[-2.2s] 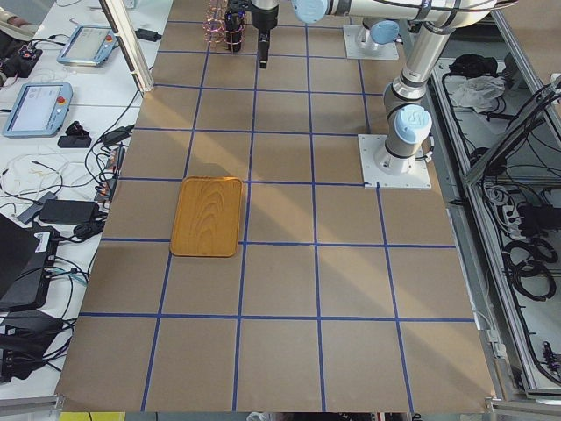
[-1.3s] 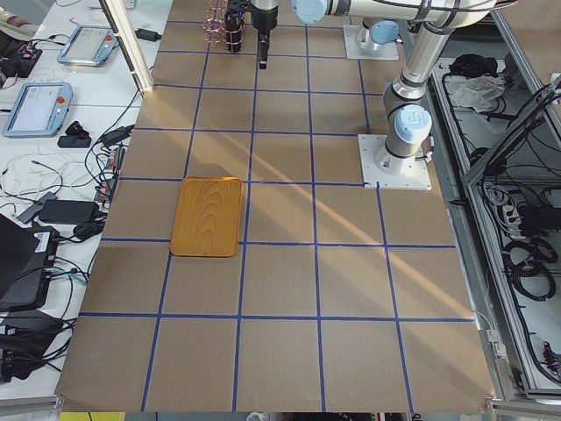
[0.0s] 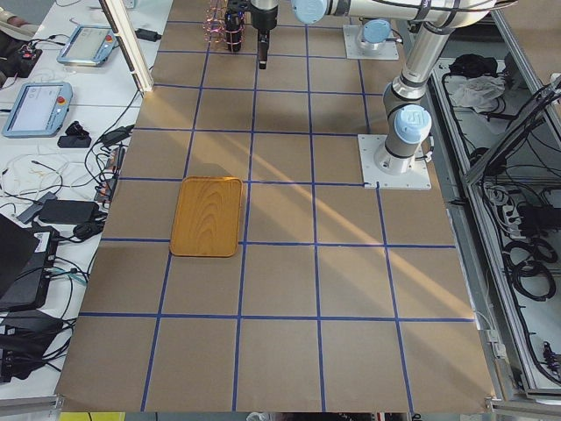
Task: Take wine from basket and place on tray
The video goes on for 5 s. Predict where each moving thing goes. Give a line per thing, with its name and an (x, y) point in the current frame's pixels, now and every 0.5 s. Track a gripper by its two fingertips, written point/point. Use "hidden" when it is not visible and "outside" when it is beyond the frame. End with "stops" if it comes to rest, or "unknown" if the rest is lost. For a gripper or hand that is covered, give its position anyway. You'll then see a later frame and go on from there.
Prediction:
robot's right gripper: outside outside outside outside outside outside outside (267, 17)/(268, 12) (275, 45)/(277, 40) (274, 53)/(276, 48) (275, 55)/(277, 50)

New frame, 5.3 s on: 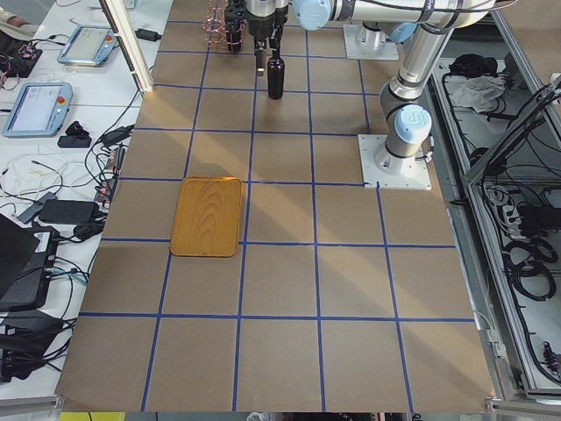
robot's left gripper: (260, 77)/(259, 59) (261, 77)/(259, 59) (261, 77)/(259, 59) (261, 78)/(259, 60) (261, 77)/(260, 59) (263, 66)/(264, 49) (267, 52)/(269, 36) (268, 52)/(270, 37) (271, 58)/(274, 44) (274, 61)/(276, 49) (275, 59)/(276, 53)
robot's right gripper: (275, 55)/(277, 50) (274, 56)/(276, 51) (274, 56)/(276, 52) (272, 56)/(277, 45) (268, 38)/(273, 25) (267, 1)/outside outside outside outside stops

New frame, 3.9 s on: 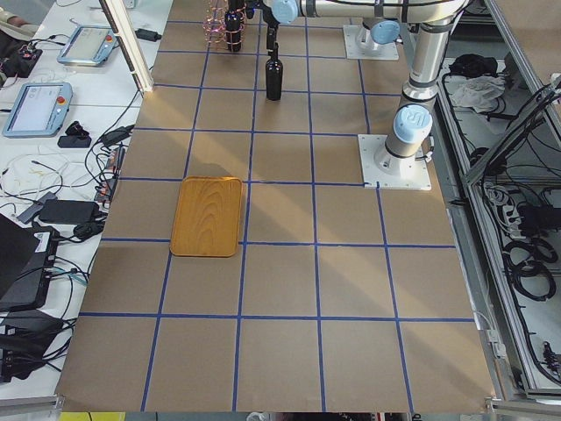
dark wine bottle: (274, 76) (274, 76) (274, 76) (265, 74) (253, 80) (235, 104) (224, 136) (213, 168) (207, 185) (203, 196) (202, 199)
robot's left gripper: (271, 57)/(273, 43) (274, 61)/(276, 49) (275, 59)/(276, 53) (272, 56)/(273, 51) (250, 55)/(251, 50) (234, 84)/(235, 77) (221, 117)/(223, 109) (210, 154)/(213, 146) (202, 175)/(205, 167) (199, 185)/(202, 176) (197, 186)/(207, 164)

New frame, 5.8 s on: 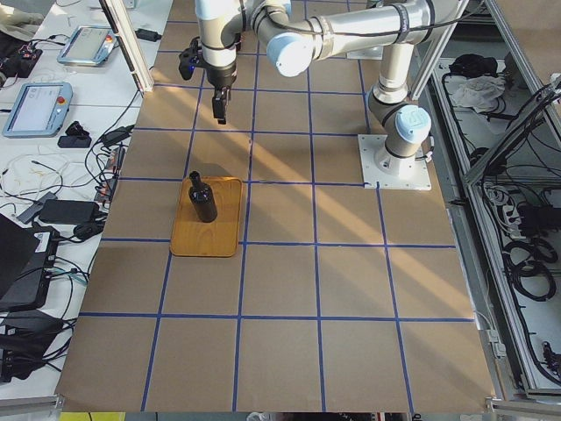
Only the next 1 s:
robot's left gripper: (224, 123)/(228, 101) (245, 82)/(244, 62) (255, 60)/(255, 42)

